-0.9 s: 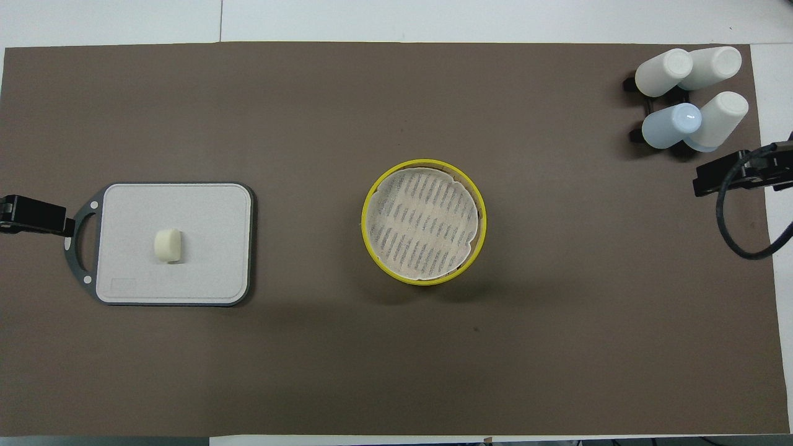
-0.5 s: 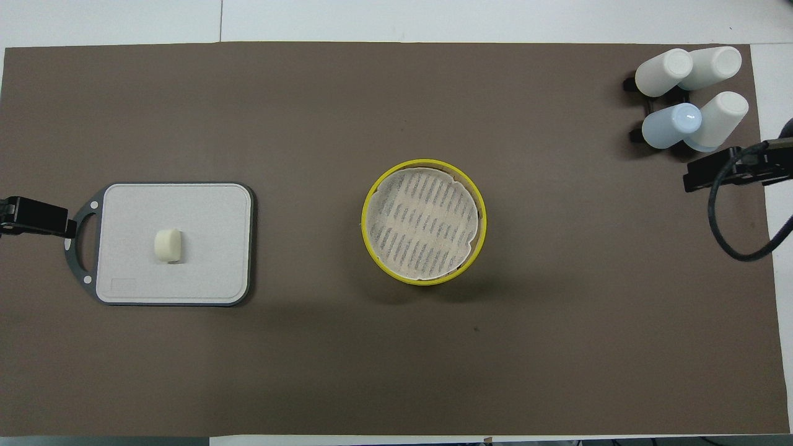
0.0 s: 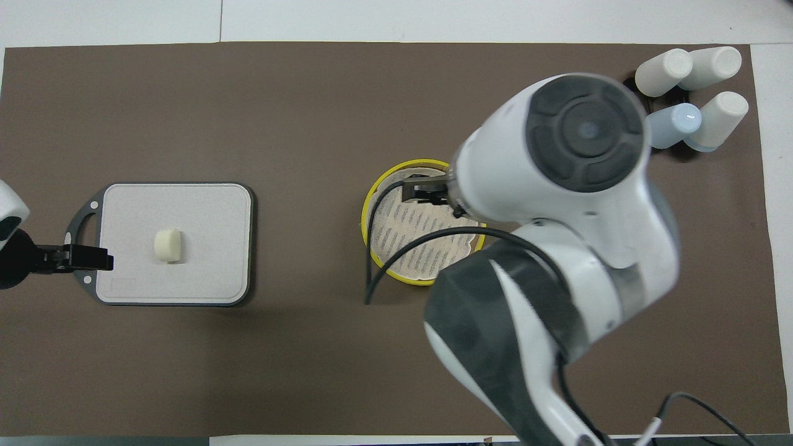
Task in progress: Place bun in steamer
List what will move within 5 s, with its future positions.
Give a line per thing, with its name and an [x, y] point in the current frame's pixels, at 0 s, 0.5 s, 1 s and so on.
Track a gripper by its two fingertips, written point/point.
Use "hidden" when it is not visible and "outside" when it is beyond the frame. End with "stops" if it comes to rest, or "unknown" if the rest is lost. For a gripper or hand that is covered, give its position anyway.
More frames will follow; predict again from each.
small white bun: [169, 245] [169, 245] [169, 245] [169, 245] [170, 243] [234, 197] hidden hidden [410, 214] [410, 214] hidden
yellow-rimmed steamer lid: [424, 222] [424, 222] [424, 222] [426, 221] [520, 166] [705, 174] [785, 186] [792, 185] [775, 180] [562, 188] [460, 208]
robot's left gripper: [105, 262]/[46, 267] [173, 258]/[127, 261] [181, 250]/[137, 252] [177, 246]/[152, 247] [174, 244]/[161, 244] [224, 187]/[211, 193] [382, 194]/[369, 201] [418, 212]/[400, 219] [395, 199]/[353, 221] [179, 191]/[122, 211] [83, 217]/[17, 223]
robot's right gripper: [483, 196]/[422, 195] [403, 219]/[353, 222] [397, 224]/[351, 225] [377, 225]/[361, 225] [433, 186]/[428, 187] [662, 192]/[657, 194] [781, 217]/[776, 219] [765, 215]/[760, 218] [732, 210]/[727, 212] [487, 211]/[481, 212] [392, 220]/[387, 220]

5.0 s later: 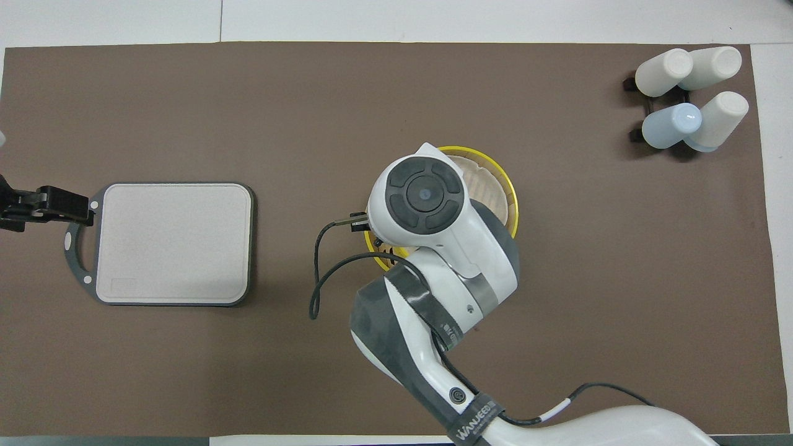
yellow-rimmed steamer lid: [455, 209] [431, 227] [424, 223] stops
robot's left gripper: [83, 218]/[16, 224] [72, 230]/[2, 235] [69, 229]/outside [69, 229]/outside [69, 228]/outside stops
robot's right gripper: [389, 222]/[384, 222] [374, 235]/[369, 236] [361, 233]/[356, 234] [363, 225]/[358, 226] [364, 227]/[359, 227] [366, 233]/[362, 233] [377, 236]/[356, 238] [460, 181]/[405, 182] [636, 154]/[572, 156] [712, 190]/[644, 200] [730, 196]/[660, 207]

